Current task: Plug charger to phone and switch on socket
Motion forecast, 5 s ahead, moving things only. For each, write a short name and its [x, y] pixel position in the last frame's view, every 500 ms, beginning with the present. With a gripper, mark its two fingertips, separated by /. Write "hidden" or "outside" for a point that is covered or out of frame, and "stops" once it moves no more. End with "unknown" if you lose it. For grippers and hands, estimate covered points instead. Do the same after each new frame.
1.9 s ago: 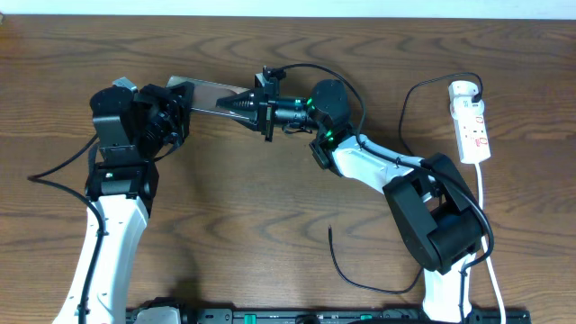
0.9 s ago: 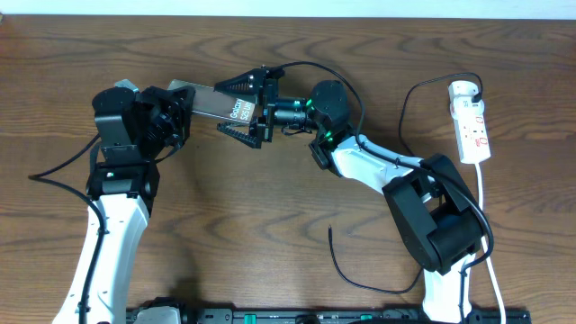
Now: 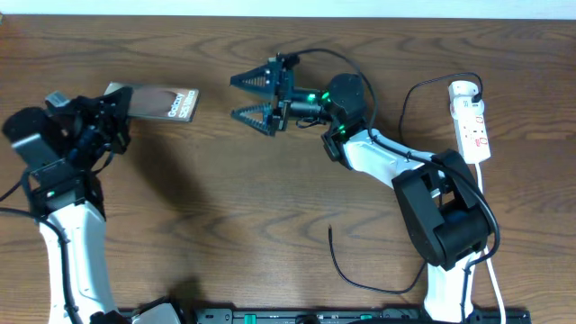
Galaxy smartphone: [151, 102] [157, 115] [184, 135] [204, 150] [207, 152] stops
robot's left gripper: [130, 91]/[130, 89] [137, 97]/[137, 96] [159, 116]/[159, 115] [195, 125]/[195, 124] [202, 128]/[202, 128] stops
robot's right gripper: [234, 83]/[234, 112] [250, 100]/[263, 122] [305, 114]/[349, 123] [327, 188]/[371, 189] [310, 214]/[351, 218] [307, 227]/[345, 232] [312, 232]/[346, 237] [312, 240]/[340, 244] [319, 241]/[333, 243] [321, 241]/[334, 243] [322, 237]/[333, 239]

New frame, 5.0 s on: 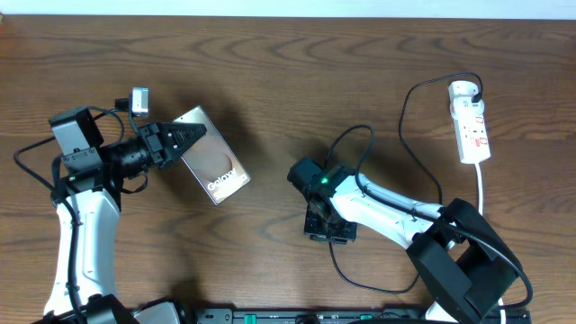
Galaxy smartphone: [211, 155] [211, 155] [211, 155] [211, 155] [211, 155] [208, 155] [210, 153] [216, 151] [222, 149] [226, 147] [229, 145]
black charger cable: [439, 200] [438, 200] [438, 200] [438, 200] [437, 198] [433, 194] [426, 192] [418, 192] [409, 192] [403, 192] [397, 192]
robot's left gripper: [203, 128]/[204, 128] [203, 128]/[204, 128] [203, 128]/[204, 128] [203, 128]/[204, 128] [203, 129]/[204, 128] [200, 128]/[200, 128] [202, 129]/[202, 129] [215, 133]/[215, 132] [225, 129]/[225, 129] [222, 115]/[222, 115] [227, 116]/[227, 117]
robot's right gripper: [322, 237]/[333, 239] [328, 238]/[328, 238] [323, 239]/[330, 240] [326, 241]/[326, 241] [317, 238]/[317, 238] [301, 190]/[301, 190] [300, 214]/[300, 214] [283, 220]/[283, 220] [272, 201]/[272, 201] [259, 210]/[259, 210] [257, 207]/[257, 207]

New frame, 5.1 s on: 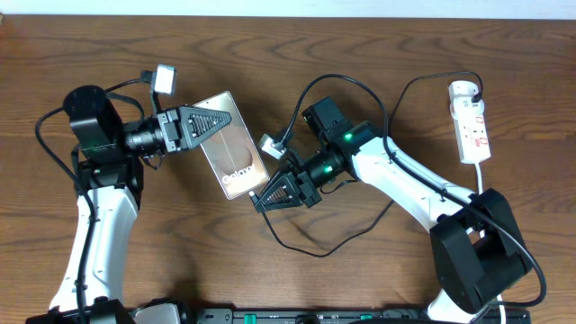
robot's right gripper: [257, 207]/[257, 207] [257, 207]/[257, 207] [256, 206]/[256, 206] [256, 206]/[256, 206] [255, 204]/[255, 204] [255, 203]/[255, 203] [253, 201]/[253, 201] [255, 198]/[255, 198] [257, 195]/[257, 195] stops

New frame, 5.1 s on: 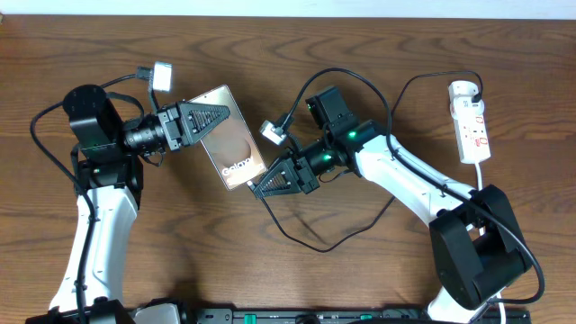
Galaxy smartphone: [228, 138] [226, 136] [225, 134] [222, 135] [214, 137] [197, 136] [192, 134] stops
black charger cable: [398, 191] [398, 191] [398, 190] [397, 190] [397, 190] [407, 190] [429, 181] [439, 176] stops
robot's left gripper: [228, 111]/[229, 112] [227, 109]/[228, 109] [227, 108]/[227, 108] [223, 108]/[224, 109] [215, 111]/[215, 111] [190, 107]/[190, 107] stops
robot's right gripper: [255, 191]/[255, 191] [254, 188]/[254, 188] [253, 188]/[253, 188] [251, 188]/[251, 188] [251, 187]/[251, 187] [270, 188]/[270, 188] [322, 183]/[322, 183] [329, 198]/[336, 198] [319, 198]/[349, 200] [317, 204]/[344, 205] [327, 203]/[341, 203]

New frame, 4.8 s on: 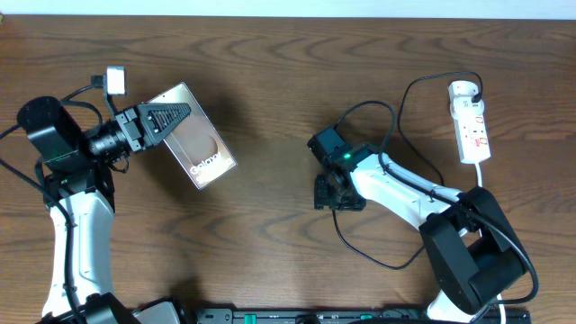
black charger cable: [439, 176] [439, 176] [436, 176] [398, 190] [385, 193] [384, 190] [383, 189] [381, 190] [380, 191] stops
robot's right gripper: [321, 203]/[343, 204] [334, 204]/[334, 204] [318, 201]/[318, 201] [258, 205]/[258, 205] [249, 214]/[249, 214] [242, 199]/[242, 199] [241, 198]/[241, 198] [242, 201]/[242, 201] [238, 199]/[238, 199] [237, 198]/[237, 198] [229, 201]/[229, 201]

